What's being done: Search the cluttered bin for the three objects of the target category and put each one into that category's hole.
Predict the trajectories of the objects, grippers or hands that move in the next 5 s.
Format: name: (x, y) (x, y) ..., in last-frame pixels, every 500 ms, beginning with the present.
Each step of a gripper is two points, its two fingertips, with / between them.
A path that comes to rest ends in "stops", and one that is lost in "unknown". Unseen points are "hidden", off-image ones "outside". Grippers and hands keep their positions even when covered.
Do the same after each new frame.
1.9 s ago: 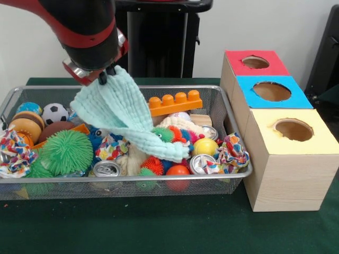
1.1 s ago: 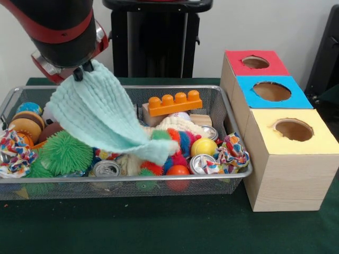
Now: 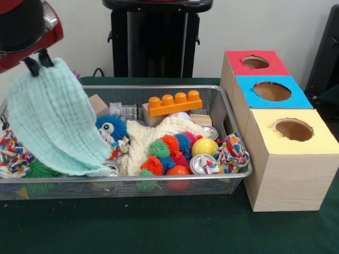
mint green cloth: (56, 121) (31, 121) (11, 119) (0, 108) (0, 98) (0, 96) (6, 96) (14, 97) (20, 96) (28, 94) (43, 90)
purple spiky ball: (61, 89) (31, 82) (8, 72) (0, 53) (0, 44) (0, 47) (6, 51) (16, 54) (23, 54) (37, 55) (58, 56)
gripper: (47, 76)/(47, 76) (8, 67)/(8, 68) outside outside outside outside outside outside outside (11, 29)/(11, 29) (34, 28)/(34, 28)

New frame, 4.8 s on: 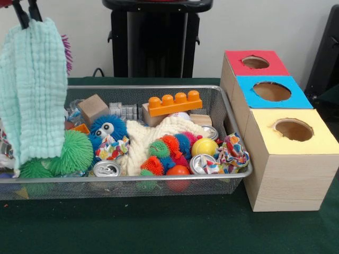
mint green cloth: (34, 92) (57, 88) (84, 130) (85, 136) stops
purple spiky ball: (49, 56) (72, 57) hidden hidden hidden hidden hidden hidden hidden hidden hidden
gripper: (32, 28)/(32, 28) (59, 30)/(58, 30) (84, 29)/(66, 41) (83, 38)/(65, 51) (80, 44)/(62, 56) (99, 68)/(81, 80) (160, 95)/(145, 107) (192, 103)/(178, 115) (185, 116)/(170, 127) (193, 124)/(179, 135) (202, 145)/(190, 156)

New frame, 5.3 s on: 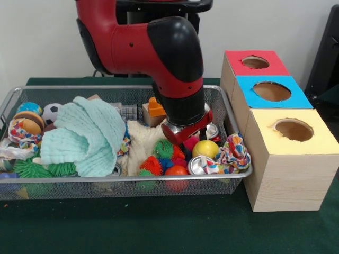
cream cloth: (157, 143) (157, 143) (155, 142) (151, 142) (146, 141) (145, 141) (144, 141) (141, 140) (138, 140) (138, 140) (135, 139)
multicolored spiky caterpillar toy: (176, 148) (176, 147) (173, 146) (166, 144) (157, 144) (155, 144) (154, 144) (149, 144) (145, 144) (144, 144) (143, 142)
gripper: (201, 149)/(188, 160) (200, 151)/(187, 161) (197, 148)/(184, 159) (186, 145)/(173, 155) (174, 145)/(161, 155) (172, 145)/(161, 155) (172, 144)/(161, 155) (164, 142)/(153, 154) (159, 140)/(149, 152) (159, 140)/(149, 152) (156, 142)/(149, 152)

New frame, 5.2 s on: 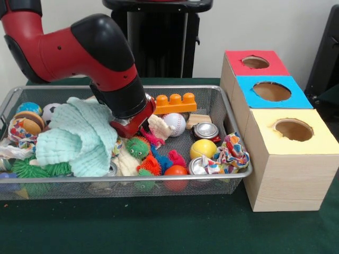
mint green cloth: (79, 137) (79, 137) (77, 137) (76, 137) (76, 137) (76, 137) (76, 137) (73, 136) (70, 135) (67, 135) (65, 135)
cream cloth: (135, 139) (135, 139) (130, 137) (128, 136) (127, 135) (124, 127) (119, 117) (112, 110) (97, 102) (81, 94) (71, 89)
multicolored spiky caterpillar toy: (142, 141) (142, 141) (140, 137) (138, 135) (138, 134) (131, 115) (118, 96) (108, 93) (88, 89) (68, 85) (55, 81)
gripper: (149, 147)/(149, 147) (150, 145)/(150, 146) (143, 136)/(143, 136) (140, 134)/(140, 134) (139, 130)/(139, 130) (128, 103)/(128, 103) (109, 88)/(109, 88) (99, 84)/(99, 84) (86, 79)/(86, 79) (65, 73)/(65, 73) (52, 69)/(52, 69)

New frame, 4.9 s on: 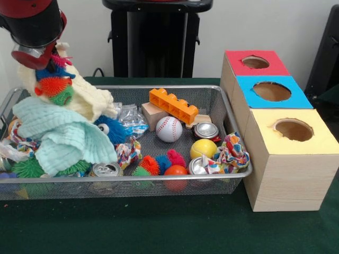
mint green cloth: (65, 135) (65, 135) (67, 136) (72, 137) stops
cream cloth: (71, 89) (69, 88) (71, 95) (75, 108) stops
multicolored spiky caterpillar toy: (56, 81) (51, 81) (66, 84) (94, 90) (115, 95) (119, 96) stops
orange building block: (173, 106) (173, 106) (173, 106) (173, 106) (175, 108) (176, 109) (176, 109) (176, 110) (177, 112) stops
gripper: (56, 69)/(56, 69) (51, 70)/(51, 70) (53, 69)/(53, 69) (57, 60)/(49, 79) (59, 60)/(52, 78) (88, 81)/(84, 98) (152, 116)/(151, 130) (193, 128)/(191, 142) (195, 124)/(192, 138) (210, 122)/(207, 136) (227, 125)/(223, 139)

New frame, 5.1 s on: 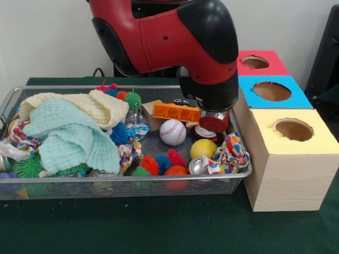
crumpled colorful dotted wrapper: (228, 157) (229, 160) (228, 163) (226, 164) (226, 164) (226, 163) (224, 160) (224, 156) stops
gripper: (227, 125)/(223, 139) (232, 143)/(227, 158) (230, 153)/(225, 169) (227, 157)/(221, 173) (224, 170)/(224, 170) (223, 172)/(223, 172) (217, 163)/(217, 163) (204, 138)/(204, 138) (177, 133)/(177, 133) (151, 125)/(151, 125) (196, 144)/(196, 144)

